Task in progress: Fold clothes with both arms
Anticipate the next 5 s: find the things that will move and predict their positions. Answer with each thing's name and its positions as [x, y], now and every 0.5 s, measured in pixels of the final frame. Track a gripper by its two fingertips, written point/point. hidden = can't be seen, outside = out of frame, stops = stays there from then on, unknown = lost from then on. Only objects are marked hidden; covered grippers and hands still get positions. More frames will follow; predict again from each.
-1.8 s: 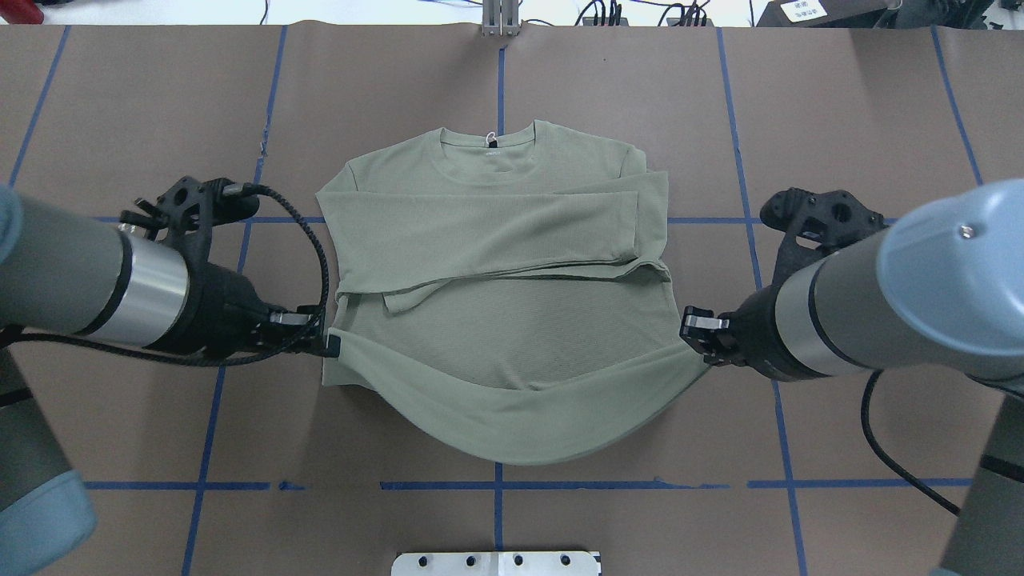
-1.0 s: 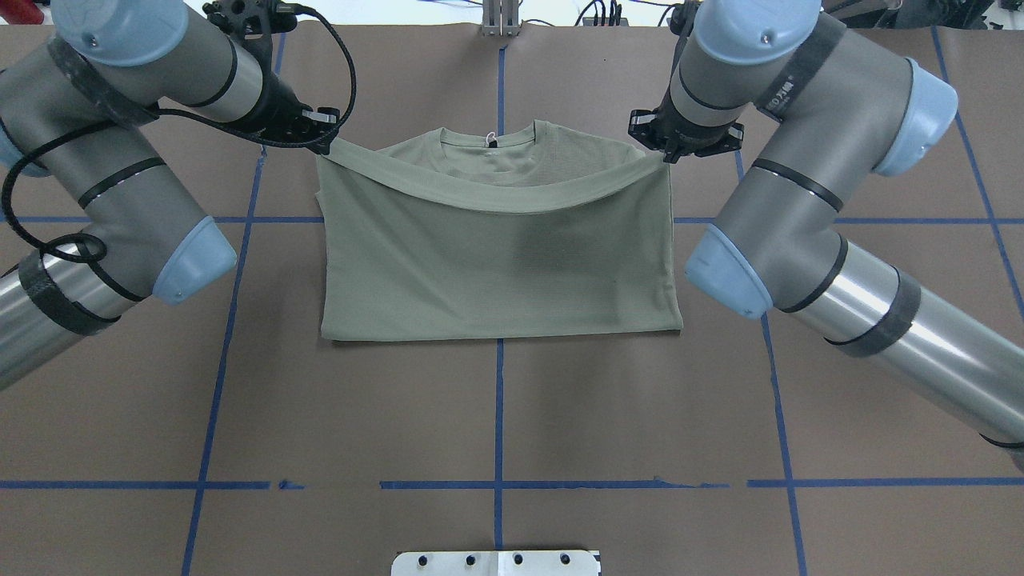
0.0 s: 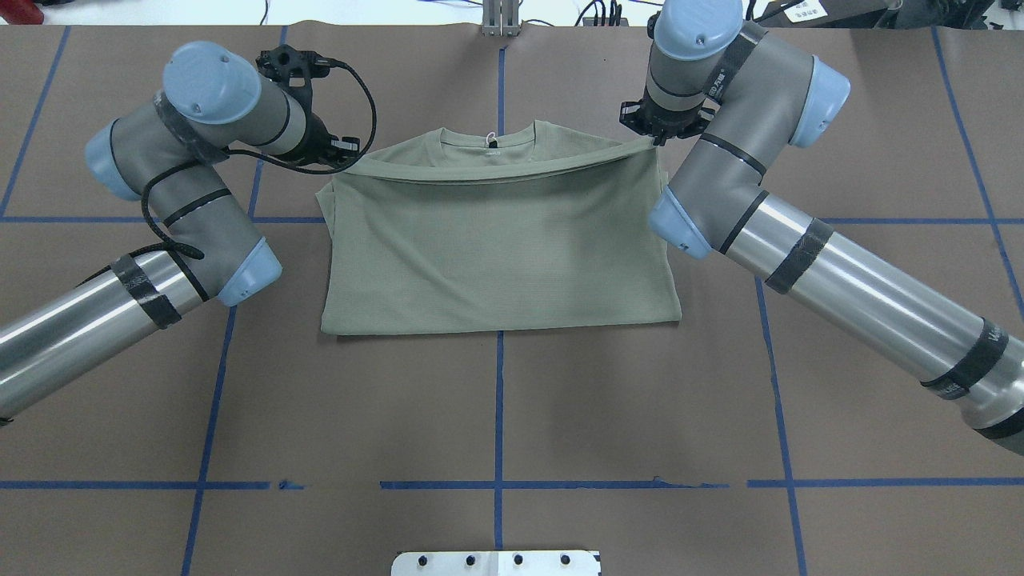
olive green shirt: [499, 237] [499, 237] [499, 237] [499, 237] [499, 237] [499, 237] [499, 237] [488, 235] [475, 234] [429, 214] [396, 199]
robot's left gripper: [342, 163]/[344, 163] [344, 166]/[348, 166] [303, 172]/[352, 180] [281, 239]/[329, 243] [322, 294]/[353, 288] [326, 307]/[356, 301] [329, 313]/[355, 308] [338, 312]/[339, 312] [279, 264]/[279, 264] [238, 161]/[239, 162] [240, 80]/[242, 81]
robot's right gripper: [657, 140]/[659, 140] [656, 144]/[666, 145] [650, 120]/[700, 121] [647, 114]/[705, 115] [648, 115]/[706, 116] [649, 116]/[706, 117] [649, 117]/[706, 118] [649, 117]/[706, 118] [649, 117]/[706, 118] [647, 116]/[704, 117] [639, 113]/[697, 115]

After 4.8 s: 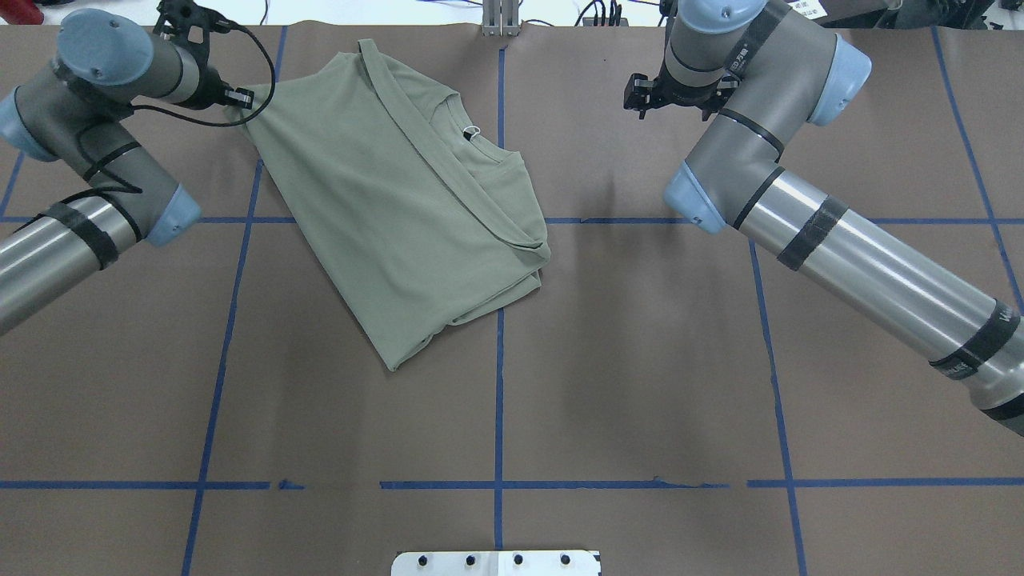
olive green shirt: [398, 202] [393, 195] [389, 190] [389, 190] [389, 190] [389, 190] [389, 190] [417, 217] [460, 276] [470, 301] [470, 302]
robot's left gripper: [239, 101]/[240, 102] [231, 55]/[256, 64] [213, 58]/[260, 71] [217, 65]/[264, 77] stops
robot's right gripper: [643, 114]/[701, 115] [606, 123]/[662, 131] [535, 168]/[581, 194] [516, 215]/[550, 237] [517, 229]/[546, 246] [523, 235]/[540, 245] [525, 237]/[526, 238] [560, 272]/[562, 272] [586, 370]/[588, 370] [571, 425]/[573, 425] [559, 388]/[600, 398]

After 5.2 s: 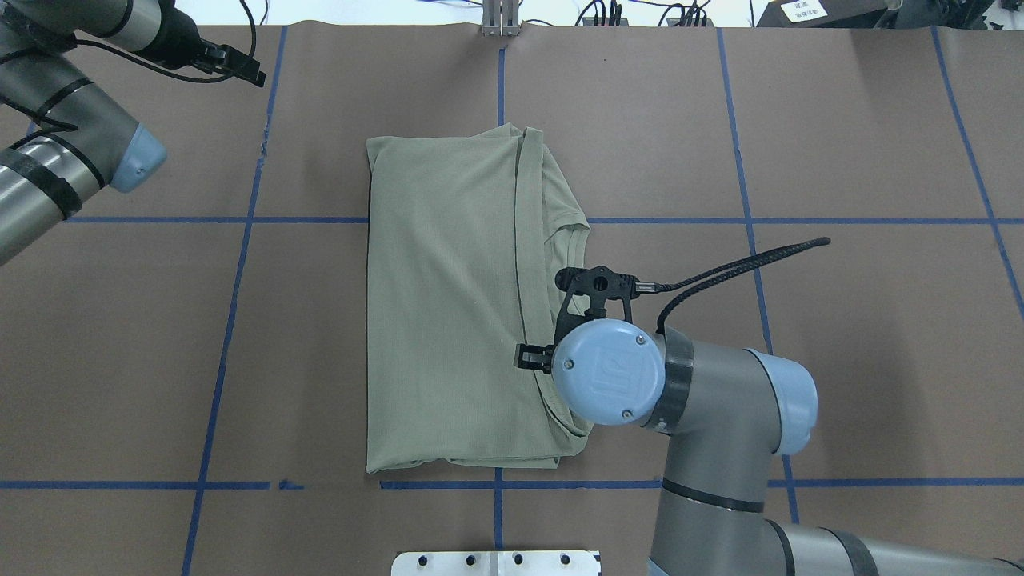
robot's right gripper: [544, 360]/[606, 368] [530, 378]/[591, 366] [535, 426]/[578, 404] [547, 426]/[574, 409] [561, 407]/[562, 407] [599, 410]/[600, 410] [587, 443]/[615, 440] [562, 366]/[623, 360] [540, 285]/[598, 275] [543, 280]/[598, 270] [570, 271]/[624, 257]

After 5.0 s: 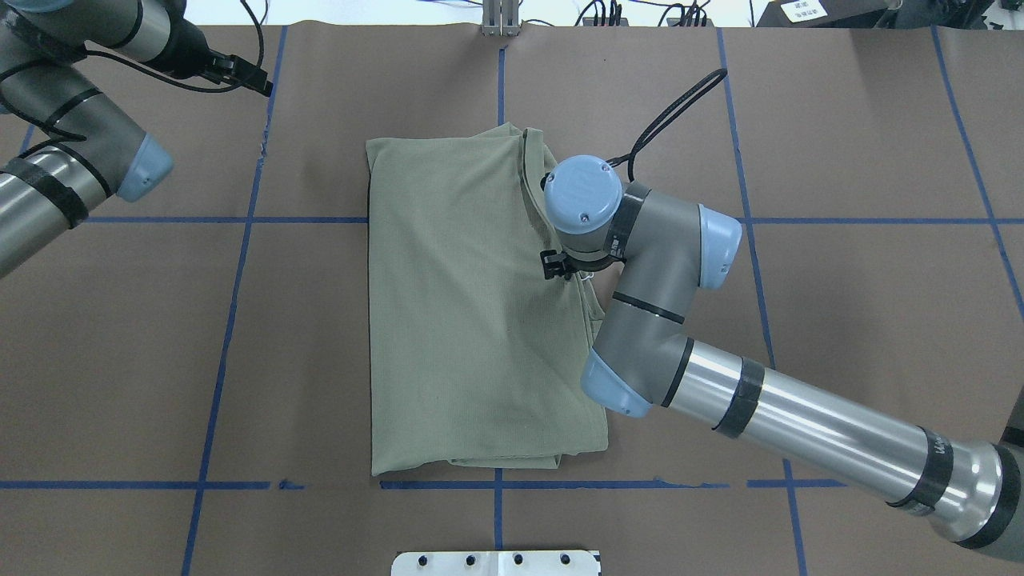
robot's left gripper: [225, 79]/[271, 91] [233, 85]/[279, 97] [268, 107]/[314, 112] [324, 211]/[371, 205] [336, 328]/[384, 315] [351, 403]/[396, 377] [360, 450]/[406, 426] [365, 476]/[414, 454] [377, 468]/[423, 445] stops
robot's right gripper: [567, 273]/[621, 259] [628, 240]/[682, 222] [612, 216]/[668, 207] [599, 241]/[659, 251] [599, 290]/[654, 318] [594, 303]/[646, 333] stops

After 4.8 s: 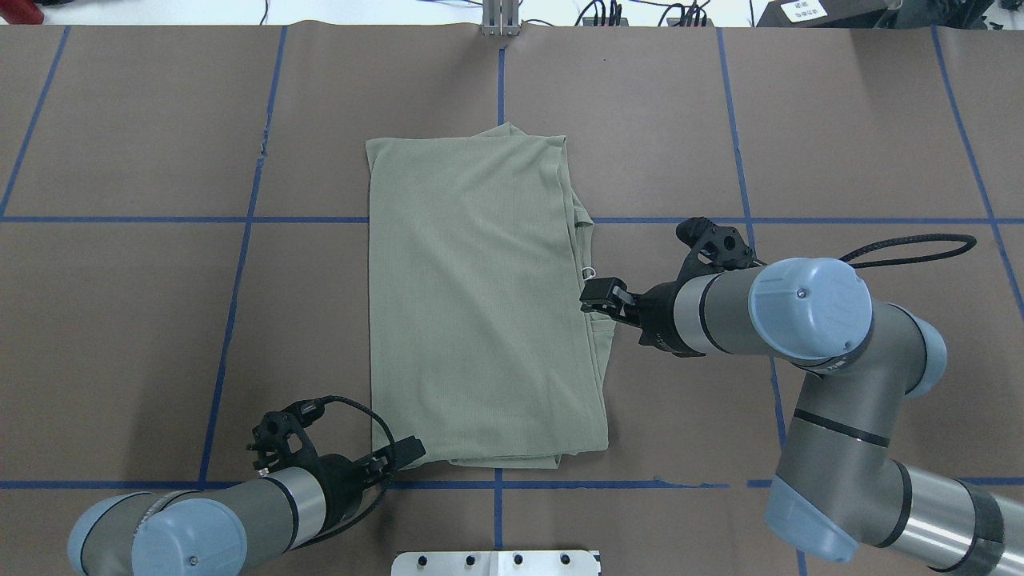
robot's left gripper: [373, 472]/[421, 447] [374, 471]/[420, 448] [377, 469]/[419, 446] [376, 469]/[419, 446] [378, 469]/[418, 447] [405, 455]/[410, 452] [407, 448]/[409, 447] stops
robot's right gripper: [586, 305]/[639, 335] [586, 306]/[639, 336] [585, 305]/[638, 335] [584, 305]/[637, 335] [584, 305]/[637, 335] [583, 306]/[636, 336] [575, 335]/[624, 375] [556, 388]/[603, 432] [554, 401]/[600, 443] [552, 404]/[593, 442] [556, 409]/[580, 432]

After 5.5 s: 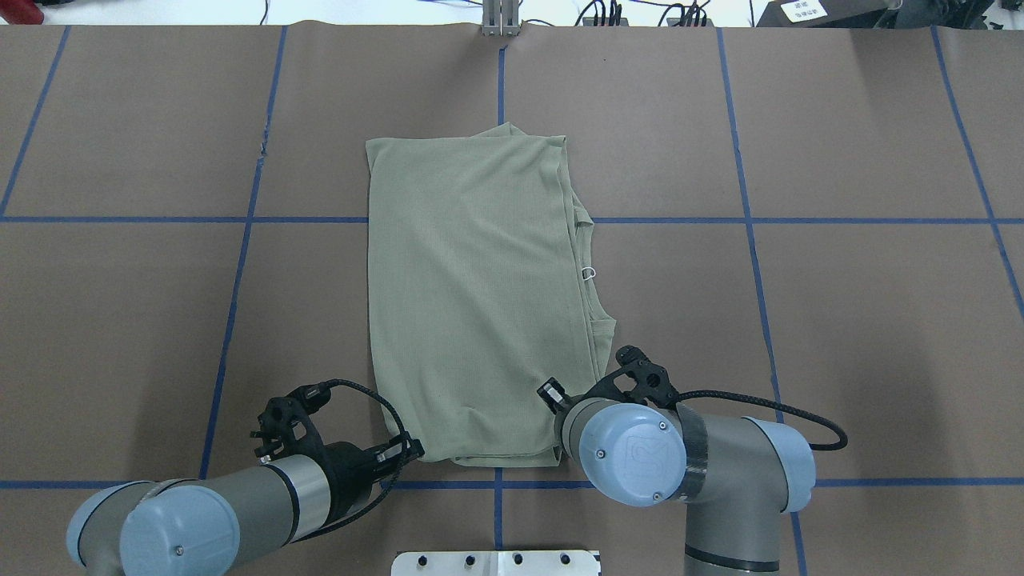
olive green shirt: [483, 302] [480, 313] [477, 326] [483, 302] [484, 283] [481, 278] stops
robot's left gripper: [417, 447]/[419, 446] [408, 447]/[411, 446] [380, 419]/[383, 418] [397, 300]/[400, 299] [381, 223]/[384, 222] [379, 219]/[382, 218] [384, 215]/[387, 215] [387, 210]/[391, 210] [350, 190]/[394, 188] [311, 164]/[365, 168] [309, 165]/[363, 168]
robot's right gripper: [565, 415]/[567, 416] [574, 404]/[575, 406] [582, 383]/[584, 385] [569, 306]/[571, 307] [550, 250]/[551, 251] [541, 233]/[543, 234] [547, 222]/[548, 223] [551, 213]/[553, 215] [528, 199]/[561, 215] [484, 233]/[539, 255] [488, 270]/[542, 284]

